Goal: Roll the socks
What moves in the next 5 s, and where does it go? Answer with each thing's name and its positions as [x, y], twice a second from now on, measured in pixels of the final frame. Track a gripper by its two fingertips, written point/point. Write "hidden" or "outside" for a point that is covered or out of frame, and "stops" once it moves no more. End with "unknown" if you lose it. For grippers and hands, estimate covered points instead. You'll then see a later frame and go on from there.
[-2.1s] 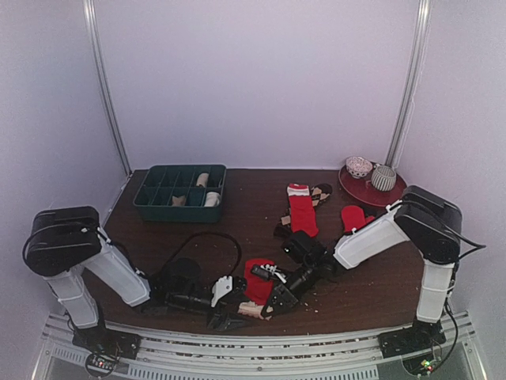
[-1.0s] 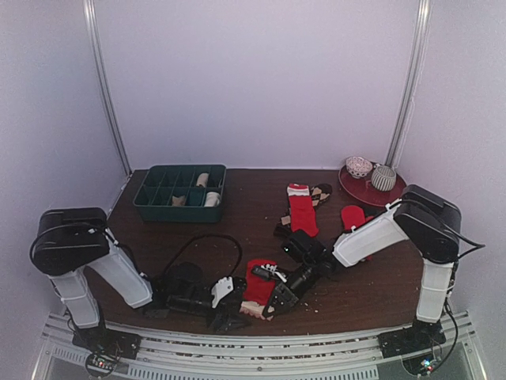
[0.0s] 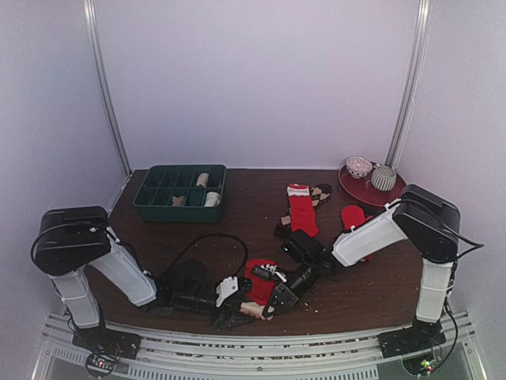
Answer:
red sock with beige cuff: [259, 286] [257, 286] [252, 286] [248, 286] [243, 287] [245, 285] [238, 288] [243, 291] stops
left gripper: [253, 320]/[244, 307] [255, 315]/[248, 307] [250, 310]/[246, 306] [248, 309]/[246, 305] [245, 307]/[245, 303] [241, 307]/[241, 303] [217, 303]/[219, 298] [223, 305]/[224, 299] [248, 317]/[240, 304] [246, 319]/[237, 307] [243, 321]/[234, 307]
right gripper: [266, 317]/[263, 313] [266, 317]/[263, 313] [273, 307]/[268, 300] [265, 308]/[261, 302] [257, 310]/[253, 304] [254, 311]/[252, 305] [248, 313]/[244, 309] [253, 313]/[250, 309] stops

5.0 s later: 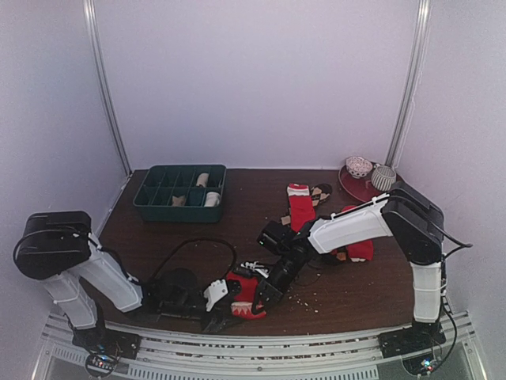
red sock with beige cuff: [245, 294] [245, 294] [245, 294] [239, 293] [238, 293] [238, 291] [250, 287] [257, 288] stops
left gripper: [243, 321]/[234, 307] [243, 317]/[236, 308] [244, 314]/[239, 309] [238, 314]/[236, 309] [238, 314]/[236, 309] [236, 314]/[234, 308] [231, 302]/[230, 296] [252, 308]/[245, 299] [256, 310]/[252, 296] [257, 308]/[253, 295] [258, 303]/[255, 295]
right gripper: [255, 314]/[251, 310] [255, 314]/[251, 310] [255, 314]/[253, 310] [269, 308]/[260, 302] [258, 315]/[252, 305] [252, 313]/[248, 307] [258, 307]/[255, 303] [264, 308]/[261, 304] [266, 309]/[263, 305] stops

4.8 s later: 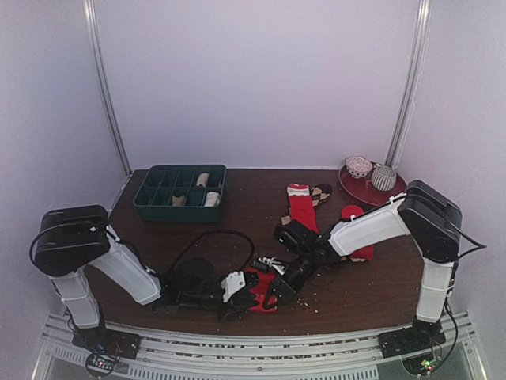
left gripper: [259, 304]/[255, 295] [258, 300]/[256, 294] [257, 298]/[256, 294] [256, 298]/[255, 293] [250, 298]/[249, 294] [238, 294]/[238, 289] [247, 309]/[240, 300] [253, 309]/[246, 302] stops
right gripper: [266, 309]/[263, 305] [274, 306]/[267, 301] [275, 307]/[267, 299] [267, 312]/[262, 301] [262, 307]/[260, 300] [261, 306]/[258, 301] [265, 308]/[261, 304] [268, 309]/[265, 305] [283, 302]/[275, 300] [272, 313]/[261, 307] [267, 315]/[262, 306]

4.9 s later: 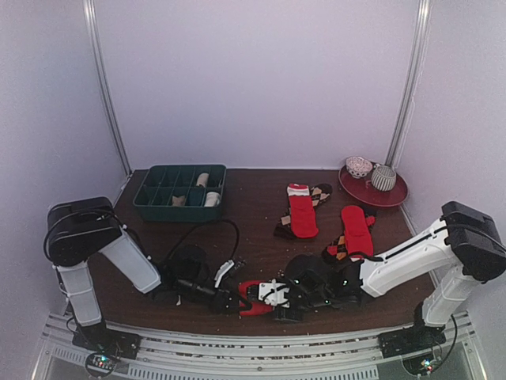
red sock with beige cuff: [255, 298] [253, 300] [254, 298] [252, 301] [256, 300] [256, 299] [255, 299] [251, 300] [246, 299] [241, 299] [239, 299]
left gripper: [251, 308]/[250, 303] [243, 307]/[242, 302] [236, 304]/[237, 298] [248, 313]/[243, 296] [255, 307]/[250, 299] [254, 304]/[252, 299] [253, 303]/[252, 298] [250, 303]/[249, 298] [229, 284]/[232, 277] [207, 265]/[213, 257] [220, 288]/[222, 282]
right gripper: [268, 316]/[263, 306] [264, 313]/[261, 307] [262, 311]/[259, 307] [259, 313]/[256, 309] [263, 313]/[260, 310] [271, 312]/[263, 308] [269, 315]/[264, 306] [264, 311]/[260, 303] [257, 308]/[254, 303] [250, 307]/[247, 304] [246, 305]/[243, 302]

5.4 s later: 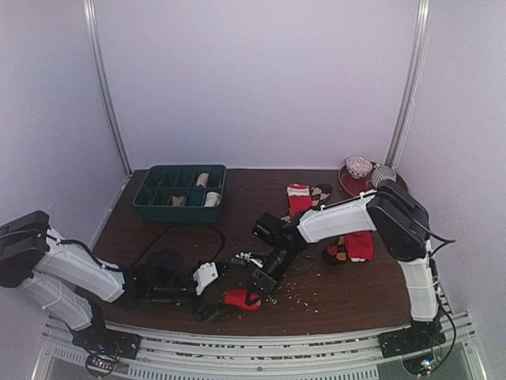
red sock with beige cuff: [242, 300] [246, 302] [250, 301] [254, 299] stops
left gripper: [238, 308]/[226, 301] [240, 307]/[231, 299] [245, 308]/[237, 296] [249, 302]/[245, 297] stops
right gripper: [249, 305]/[246, 302] [253, 307]/[251, 303] [254, 307]/[251, 304] [267, 300]/[260, 295] [295, 268]/[287, 255] [295, 271]/[286, 258] [271, 301]/[263, 296] [262, 304]/[257, 300] [261, 305]/[257, 300] [268, 303]/[264, 299] [265, 303]/[262, 299]

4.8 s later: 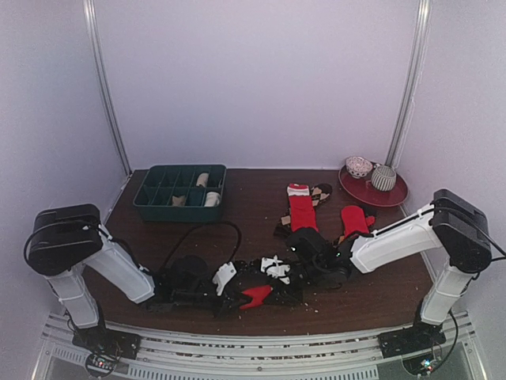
red sock with beige cuff: [255, 296] [252, 295] [251, 294] [250, 294] [250, 294] [250, 294] [250, 294] [251, 290] [248, 275] [226, 227] [179, 162]
left gripper: [251, 301]/[250, 297] [242, 301]/[241, 298] [229, 300]/[230, 290] [235, 320]/[235, 294] [247, 313]/[247, 287] [249, 312]/[249, 285] [250, 309]/[250, 286] [251, 299]/[251, 285] [248, 284]/[248, 272] [226, 231]/[226, 225] [179, 173]/[180, 161]
right gripper: [266, 304]/[263, 300] [262, 300]/[259, 297] [259, 298]/[256, 294] [259, 298]/[255, 294] [259, 298]/[255, 294] [259, 298]/[255, 294] [259, 298]/[256, 294] [264, 293]/[258, 288] [278, 273]/[270, 269] [297, 245]/[291, 239] [304, 257]/[297, 252]

